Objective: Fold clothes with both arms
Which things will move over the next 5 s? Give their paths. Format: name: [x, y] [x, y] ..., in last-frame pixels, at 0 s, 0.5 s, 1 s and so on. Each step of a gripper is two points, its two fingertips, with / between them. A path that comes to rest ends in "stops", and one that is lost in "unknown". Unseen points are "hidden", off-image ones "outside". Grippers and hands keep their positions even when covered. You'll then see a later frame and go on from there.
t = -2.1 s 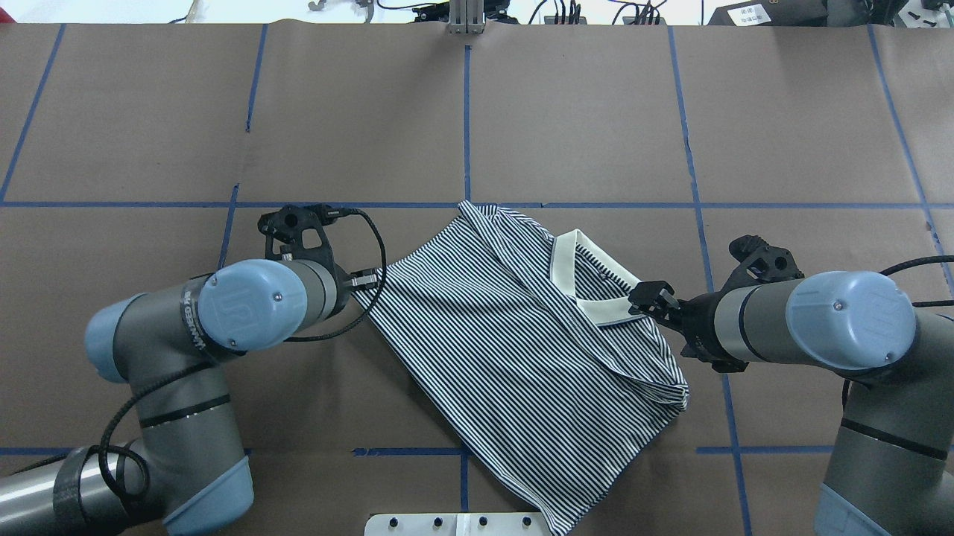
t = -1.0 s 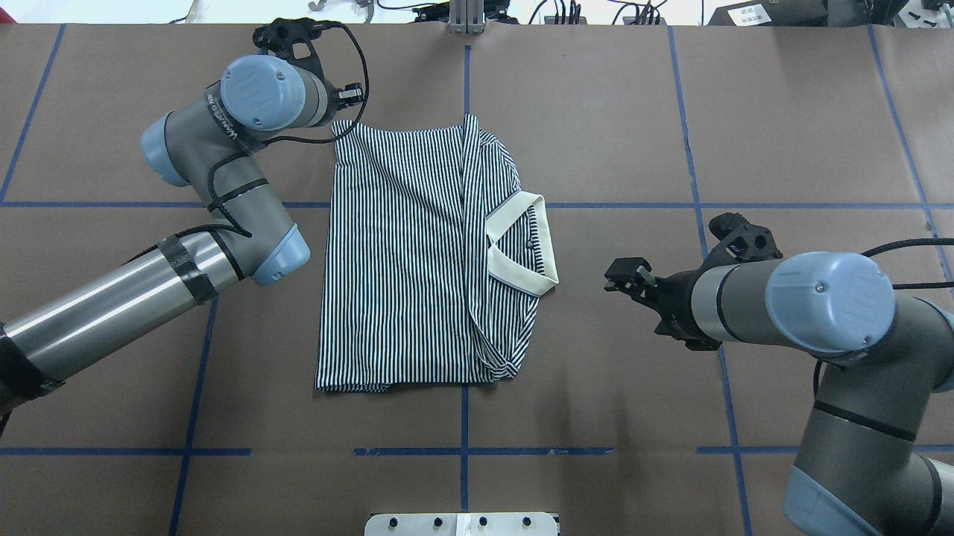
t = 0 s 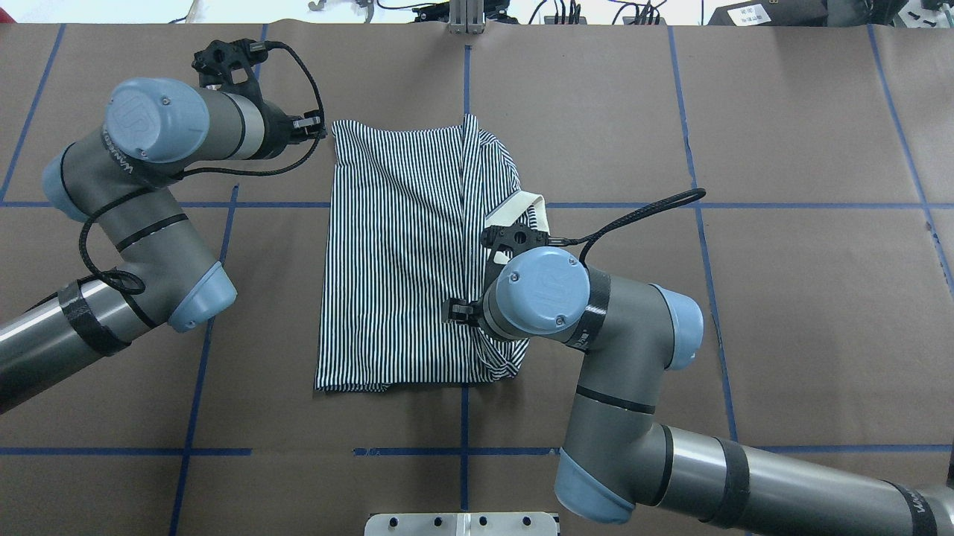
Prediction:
robot's right gripper: [462, 320]/[519, 325] [461, 344]/[517, 336] [469, 350]/[523, 338] [523, 356]/[576, 341] [535, 354]/[588, 336] [464, 319]/[518, 305] [463, 300]/[515, 287] [471, 296]/[523, 284] [493, 295]/[544, 282] [538, 302]/[590, 287] [503, 266]/[555, 254]

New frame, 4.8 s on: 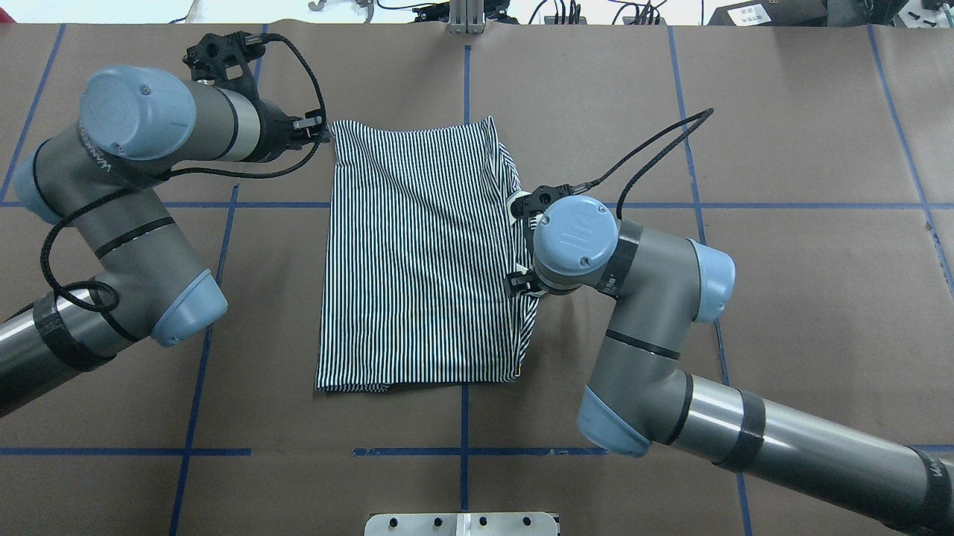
robot's left gripper: [301, 143]/[326, 136] [301, 143]/[326, 136] [300, 143]/[326, 136] [300, 143]/[326, 136] [300, 143]/[326, 136] [300, 155]/[326, 147] [303, 166]/[327, 157] [300, 169]/[330, 155] [287, 170]/[338, 147] [281, 173]/[332, 149] [279, 173]/[330, 149]
robot's right gripper: [525, 289]/[578, 274] [490, 239]/[542, 231] [477, 194]/[527, 188] [511, 159]/[560, 151] [491, 168]/[543, 166] [482, 247]/[528, 262] [477, 316]/[511, 336] [480, 337]/[514, 361] [489, 345]/[522, 369] [498, 349]/[527, 370] [499, 352]/[524, 370]

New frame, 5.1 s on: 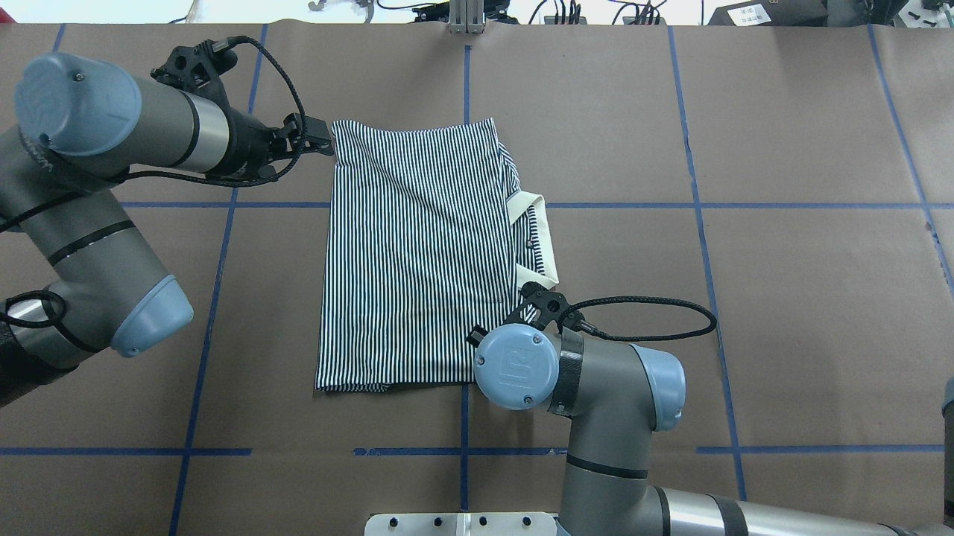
striped shirt with white collar: [428, 258] [428, 258] [428, 258] [428, 259] [431, 263] [433, 267] [434, 268] [434, 268] [435, 272] [437, 277] [444, 291]
robot's left gripper: [278, 173]/[329, 149] [275, 174]/[326, 150] [275, 174]/[326, 149] [310, 218]/[359, 188] [324, 313]/[374, 285] [319, 375]/[365, 353] [320, 392]/[357, 375] [321, 403]/[355, 388] [325, 403]/[351, 392] [341, 396]/[342, 396] [340, 399]/[341, 398]
robot's right gripper: [498, 352]/[524, 370] [499, 354]/[521, 370] [505, 362]/[507, 363] [506, 364]/[508, 366] [517, 367]/[519, 368] [518, 366]/[520, 368] [517, 366]/[519, 368] [517, 366]/[519, 368] [517, 366]/[519, 368] [519, 365]/[521, 367] [543, 382]/[545, 383]

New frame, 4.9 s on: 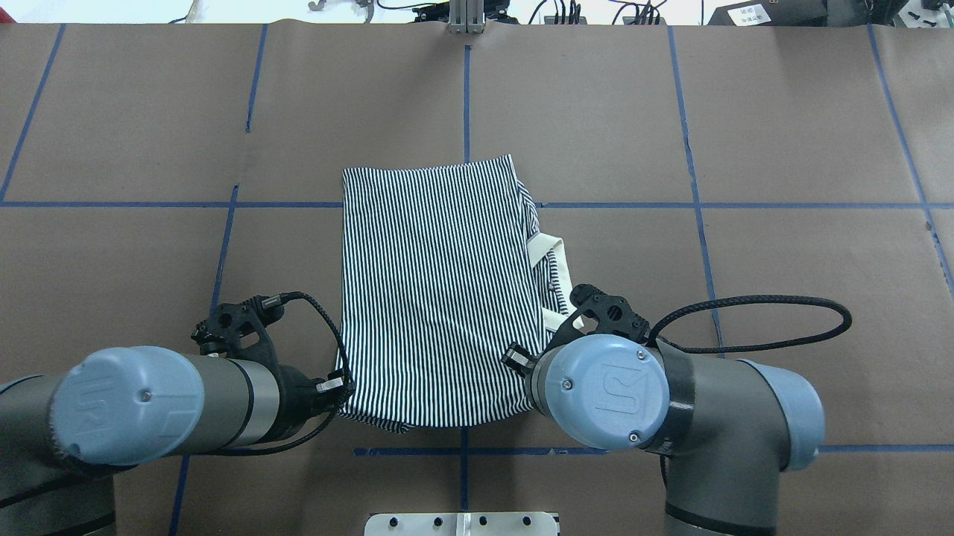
striped shirt with white collar: [444, 295] [444, 272] [445, 256] [446, 246] stops
robot's left gripper: [340, 399]/[341, 398] [353, 321]/[354, 320] [334, 227]/[335, 227] [346, 203]/[347, 202] [332, 153]/[356, 144] [359, 170]/[381, 162] [412, 244]/[412, 244] [421, 236]/[422, 236] [397, 162]/[397, 162] [392, 131]/[393, 131] [360, 140]/[361, 140]
robot's right gripper: [538, 379]/[540, 381] [529, 303]/[531, 305] [506, 217]/[508, 219] [498, 178]/[501, 181] [495, 121]/[521, 146] [503, 118]/[542, 153] [510, 124]/[550, 158] [512, 125]/[553, 160] [519, 131]/[560, 165] [509, 144]/[550, 177] [461, 186]/[503, 215]

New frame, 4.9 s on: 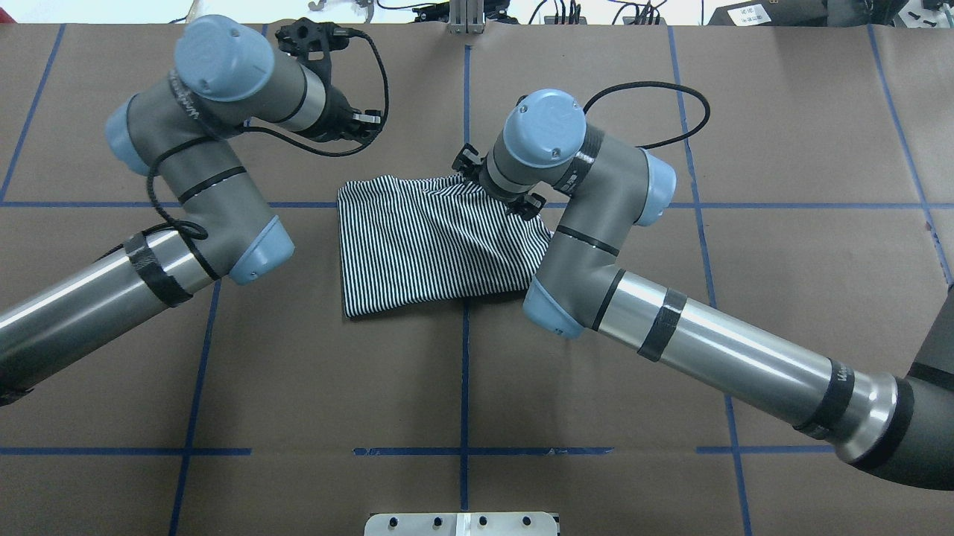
robot's left gripper: [368, 138]/[368, 138] [347, 144]/[347, 144] [346, 145]/[347, 145] [346, 145]/[347, 145] [346, 145]/[346, 145] [346, 144]/[346, 144] [345, 143]/[346, 143] [344, 147]/[346, 147] [338, 156]/[342, 156] [299, 134]/[303, 134] [162, 87]/[173, 90]
robot's right gripper: [467, 181]/[508, 210] [481, 202]/[487, 206] [489, 184]/[495, 188] [478, 174]/[506, 194] [488, 173]/[507, 187] [504, 176]/[504, 176] [511, 168]/[511, 168] [503, 147]/[531, 164] [515, 121]/[559, 150] [618, 130]/[666, 151] [788, 132]/[840, 135]

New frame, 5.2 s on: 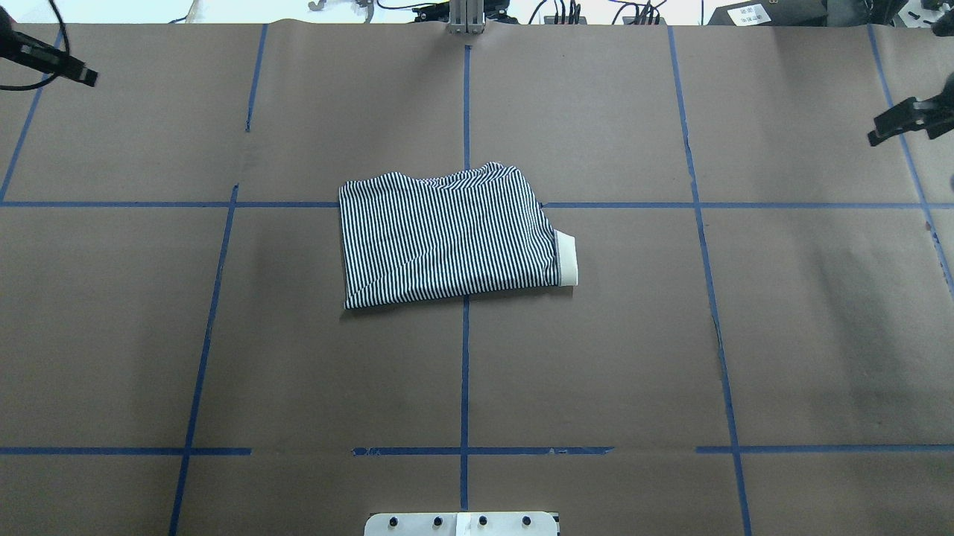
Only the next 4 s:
robot's left gripper: [80, 78]/[97, 84] outside outside outside outside outside outside outside outside
robot's right gripper: [867, 143]/[920, 137] outside outside outside outside outside outside outside outside

